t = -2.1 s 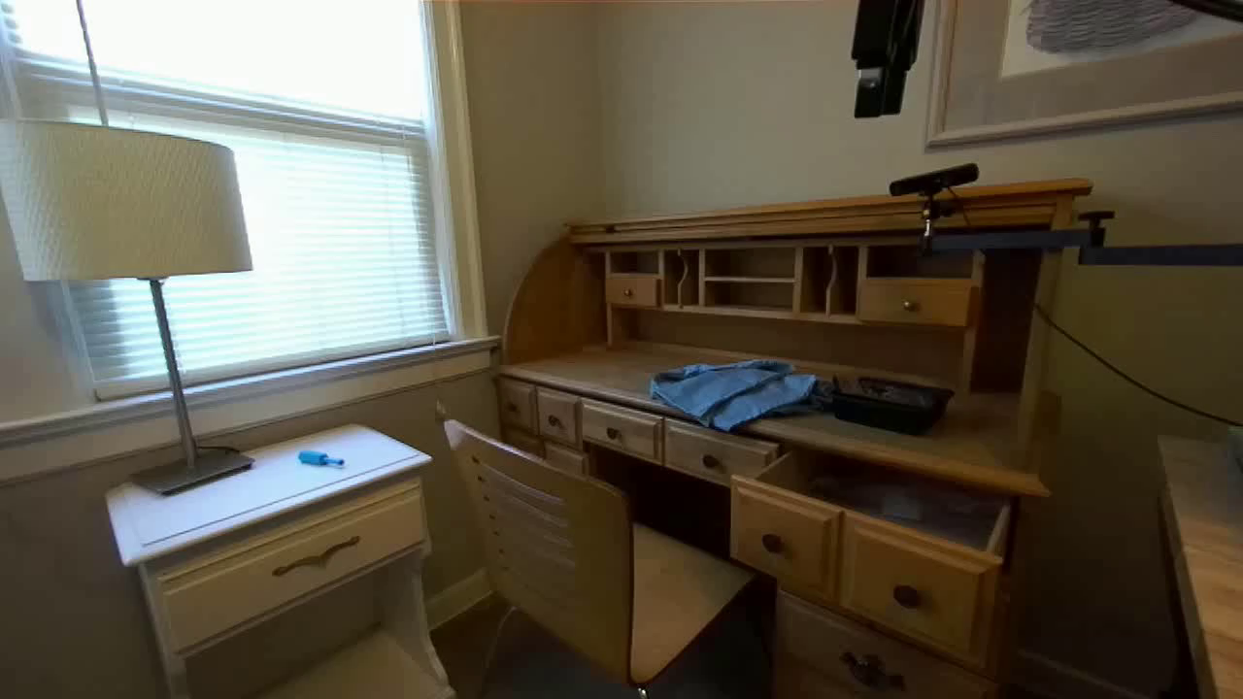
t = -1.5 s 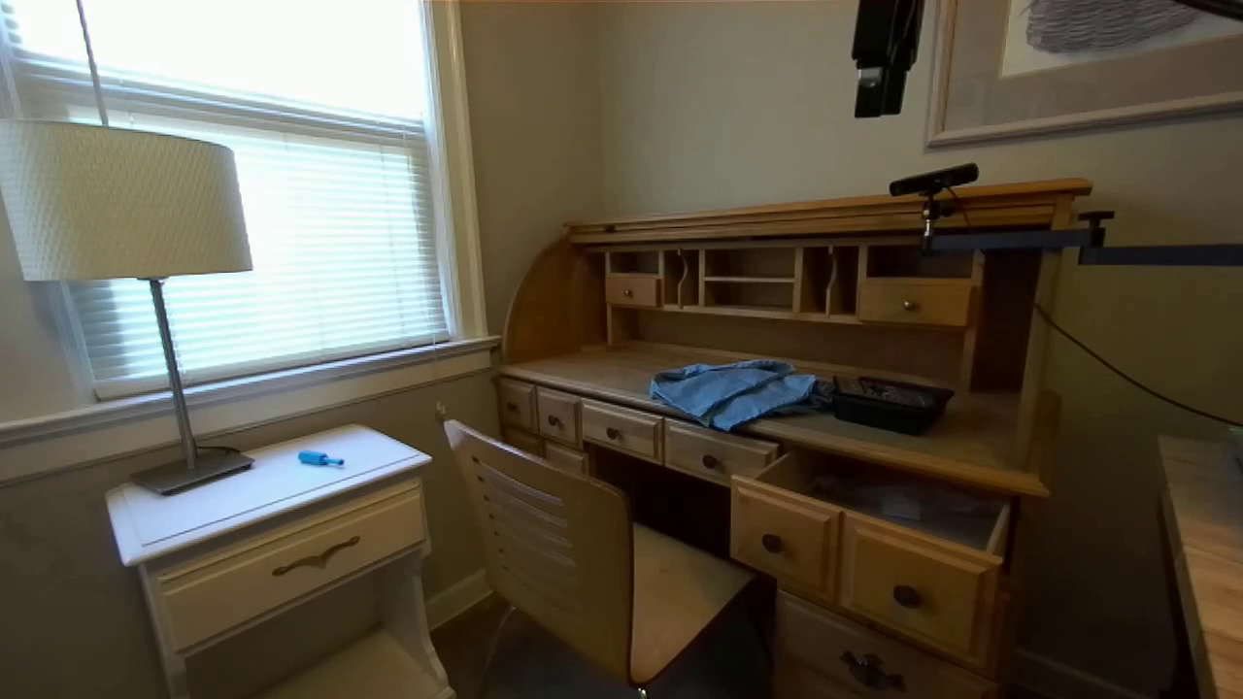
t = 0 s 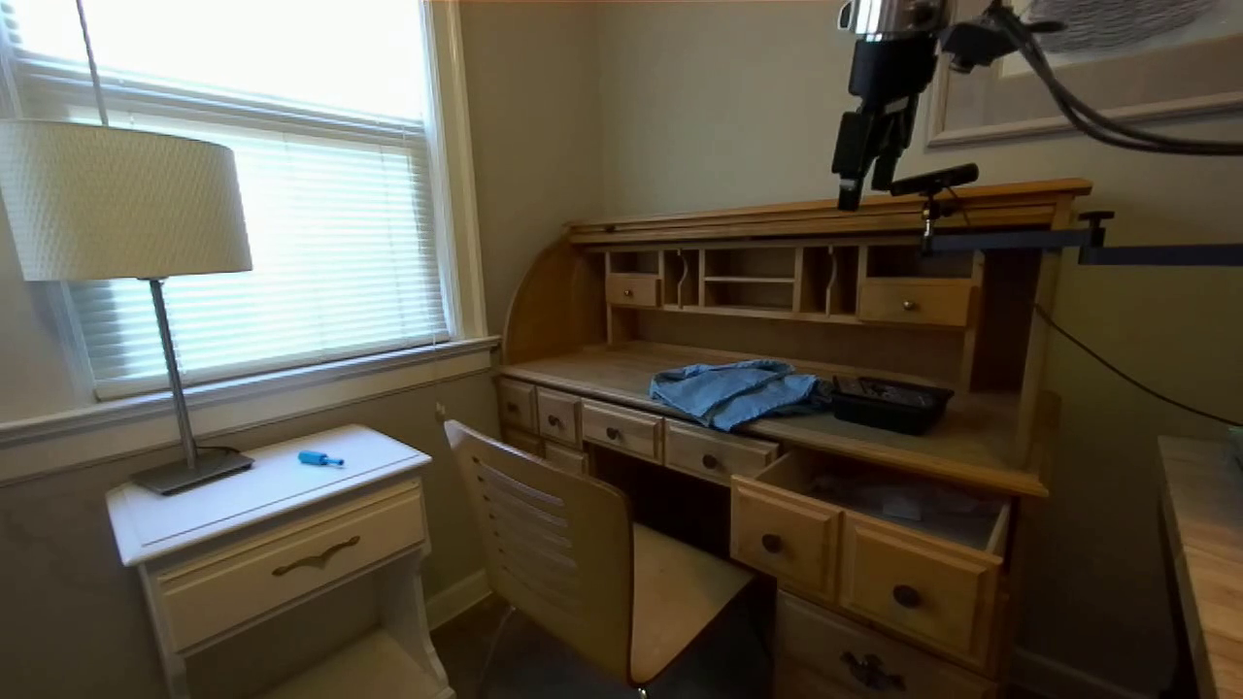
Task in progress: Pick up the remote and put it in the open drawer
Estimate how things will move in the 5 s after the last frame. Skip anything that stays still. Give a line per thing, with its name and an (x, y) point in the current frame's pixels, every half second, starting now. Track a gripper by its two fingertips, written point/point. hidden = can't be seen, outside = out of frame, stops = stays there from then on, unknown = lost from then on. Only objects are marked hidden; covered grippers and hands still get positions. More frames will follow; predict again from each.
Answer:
gripper: (876, 190)/(846, 209) (884, 239)/(845, 264) (904, 263)/(854, 285) (915, 266)/(859, 289) (909, 299)/(851, 314) (902, 329)/(852, 335) (889, 351)/(852, 349) (890, 361)/(861, 357) (887, 369)/(859, 360) (875, 388)/(853, 372) (886, 396)/(864, 381)

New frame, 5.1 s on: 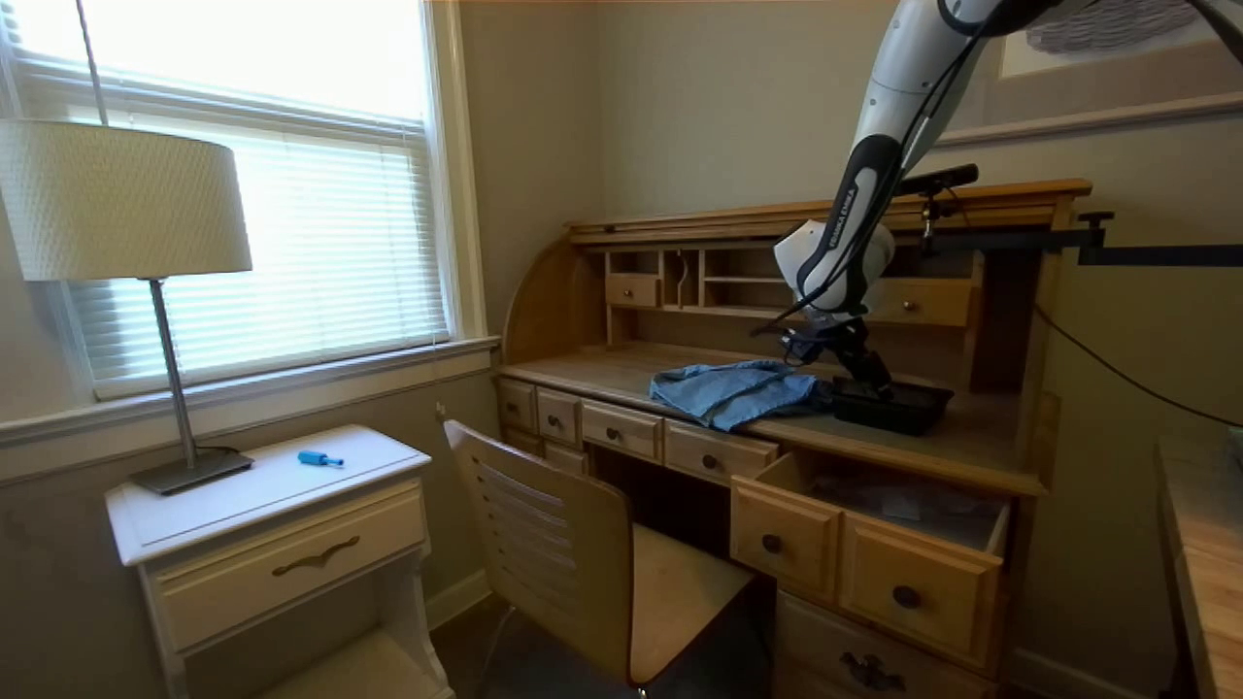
black remote: (895, 392) (891, 391) (886, 387) (876, 364) (856, 349) (844, 343) (826, 344) (793, 355) (782, 388) (807, 441) (853, 468)
gripper: (887, 399)/(865, 384) (882, 403)/(867, 392) (877, 397)/(865, 388) (866, 369)/(851, 362) (856, 350)/(834, 349) (855, 345)/(829, 346) (844, 345)/(816, 348) (809, 357)/(781, 360) (807, 385)/(780, 390) (845, 432)/(828, 442) (899, 461)/(894, 476)

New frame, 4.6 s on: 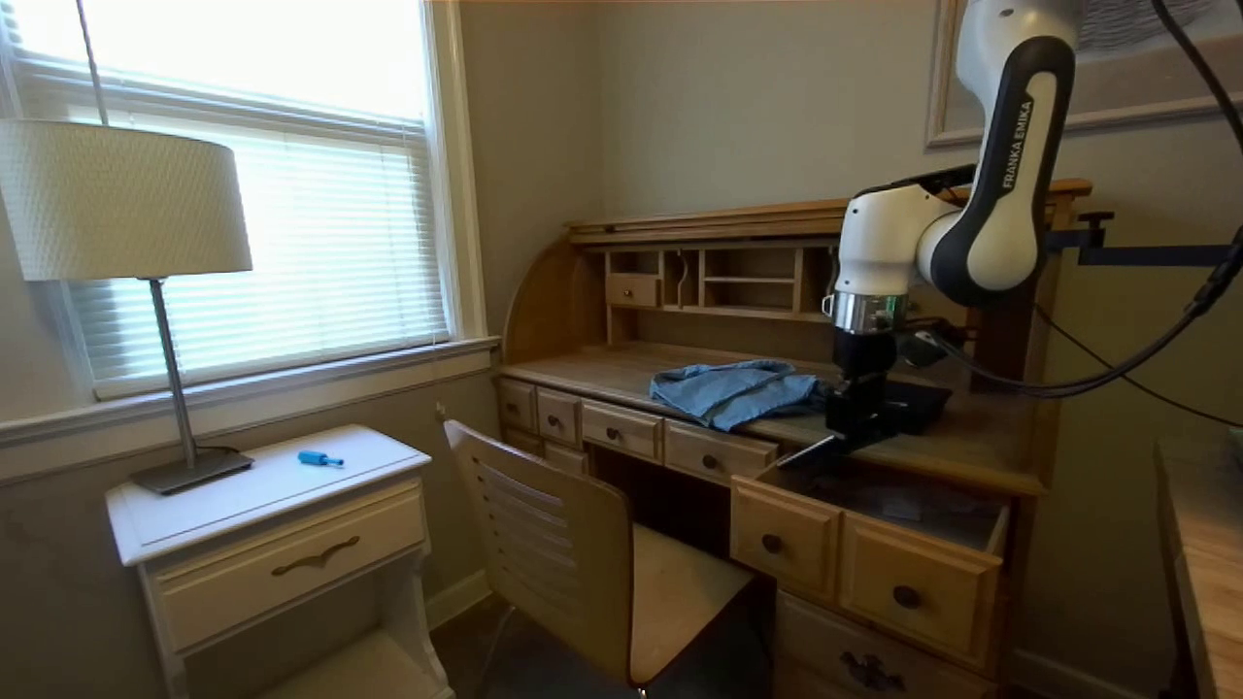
black remote: (814, 452) (863, 472) (853, 462) (857, 463) (864, 470) (873, 485) (881, 501) hidden hidden hidden hidden
gripper: (855, 441)/(840, 452) (899, 457)/(896, 471) (879, 434)/(875, 451) (893, 446)/(886, 462) (889, 448)/(881, 465) (885, 485)/(878, 503) (890, 488)/(891, 510) (883, 501)/(884, 524) (878, 506)/(876, 530) (865, 512)/(862, 535) (862, 529)/(858, 554)

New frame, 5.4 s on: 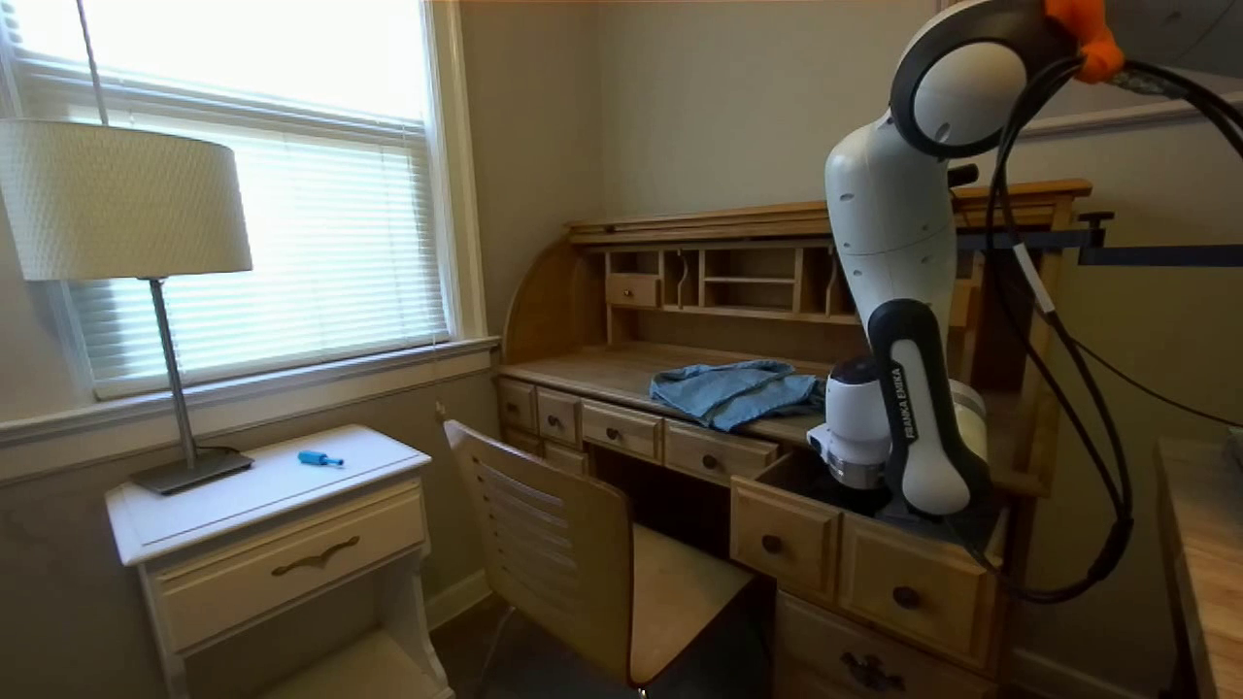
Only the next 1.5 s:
gripper: (862, 536)/(859, 561) (867, 522)/(862, 561) (874, 496)/(865, 534) (866, 458)/(852, 490)

